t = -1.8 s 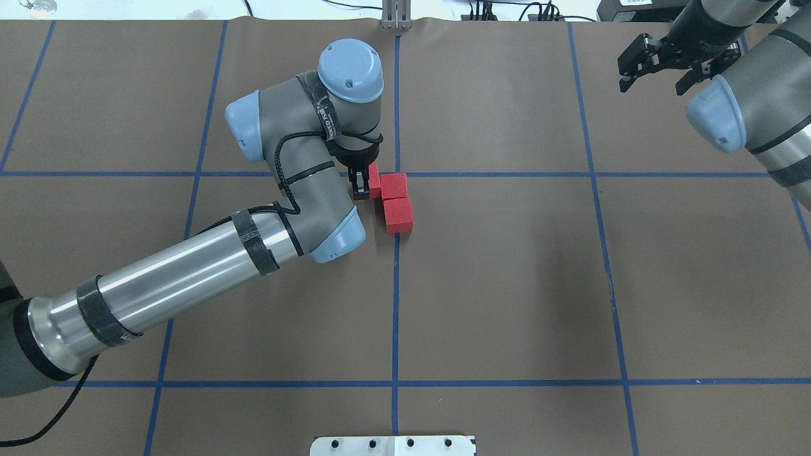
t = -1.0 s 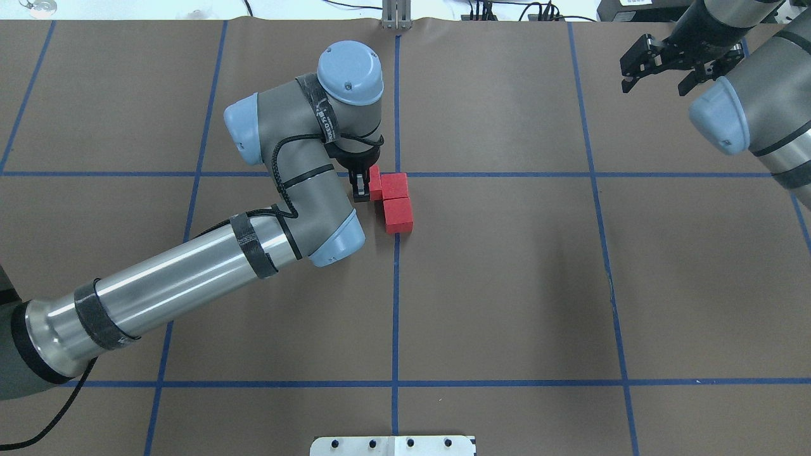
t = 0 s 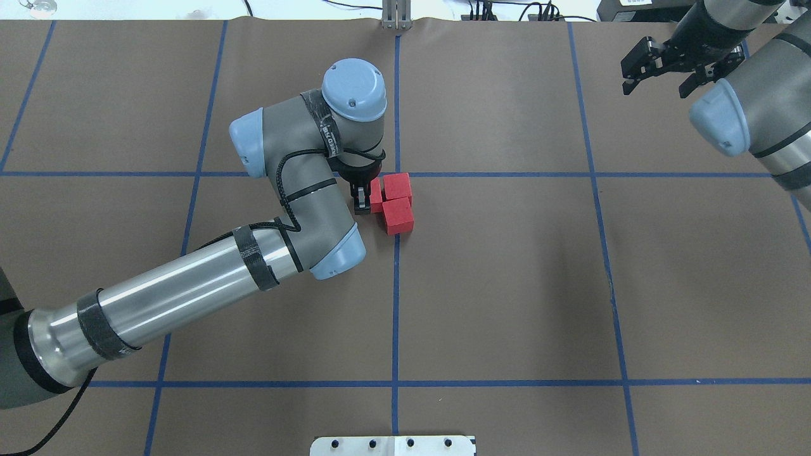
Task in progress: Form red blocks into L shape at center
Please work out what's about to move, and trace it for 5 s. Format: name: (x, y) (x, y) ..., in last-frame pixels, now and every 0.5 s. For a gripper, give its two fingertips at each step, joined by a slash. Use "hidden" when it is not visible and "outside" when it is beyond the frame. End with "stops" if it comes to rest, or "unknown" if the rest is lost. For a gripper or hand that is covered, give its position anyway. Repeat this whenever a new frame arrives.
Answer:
robot's left gripper: (362, 208)/(360, 184) (365, 206)/(363, 182) (364, 208)/(363, 179) (364, 212)/(361, 170) (350, 203)/(349, 160) (326, 203)/(328, 158) (308, 212)/(327, 170) (293, 212)/(317, 172) (296, 190)/(330, 158) (292, 180)/(323, 148) (294, 188)/(312, 174)

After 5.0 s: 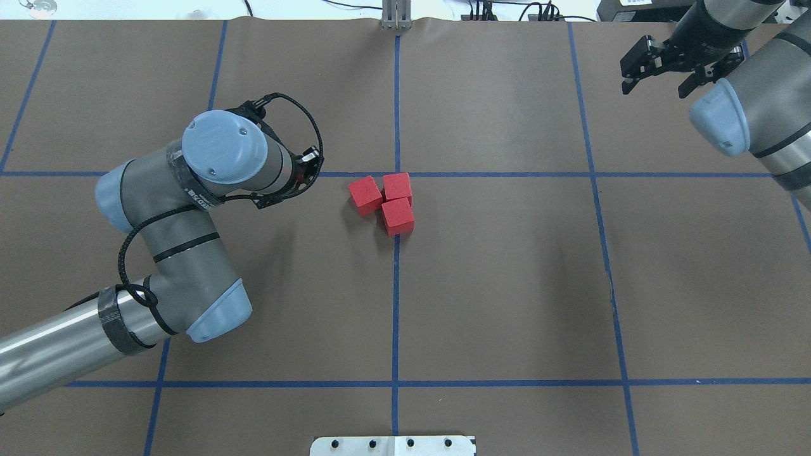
robot's left gripper: (295, 189)/(311, 176) (312, 203)/(312, 203) (323, 214)/(323, 214) (336, 210)/(336, 210) (337, 206)/(338, 206) (342, 202)/(342, 202) (351, 196)/(351, 195) (351, 190)/(351, 190) (354, 189)/(354, 189) (359, 186)/(359, 186) (348, 167)/(348, 167)

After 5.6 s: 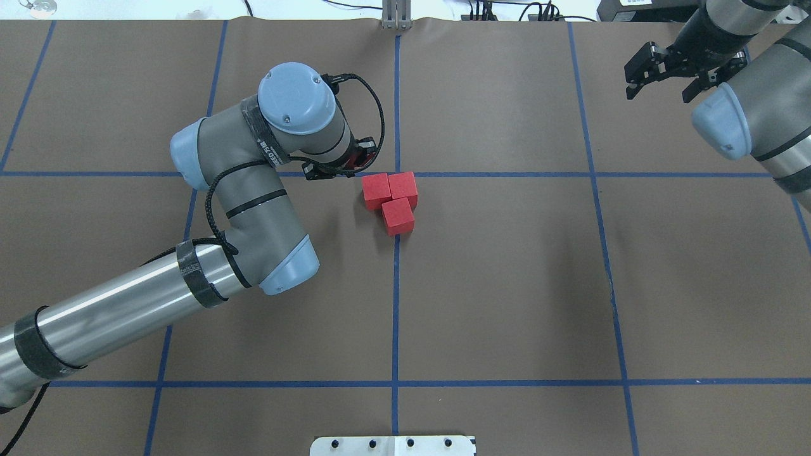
robot's left gripper: (349, 171)/(350, 171) (363, 195)/(363, 194) (377, 227)/(378, 227) (390, 232)/(391, 232) (392, 228)/(392, 228) (386, 225)/(386, 225) (386, 225)/(386, 225) (388, 224)/(388, 224) (386, 219)/(386, 219) (385, 215)/(386, 215) (387, 211)/(387, 211)

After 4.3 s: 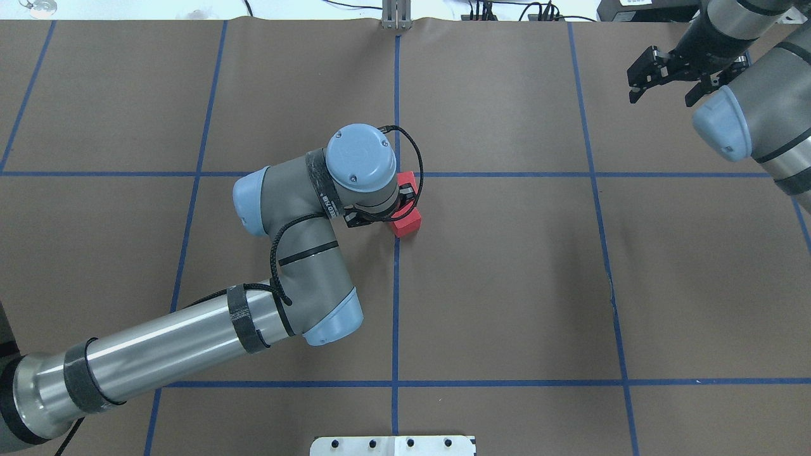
robot's left gripper: (385, 216)/(385, 215) (386, 213)/(387, 213) (389, 210)/(389, 210) (386, 210)/(387, 210) (359, 220)/(359, 220) (266, 222)/(269, 222) (114, 144)/(164, 152) outside/(13, 103) outside outside outside
robot's right gripper: (633, 100)/(685, 103) (634, 101)/(685, 104) (634, 101)/(686, 104) (634, 101)/(686, 104) (633, 100)/(685, 103) (637, 100)/(689, 102) (691, 94)/(743, 90) (773, 100)/outside outside outside outside

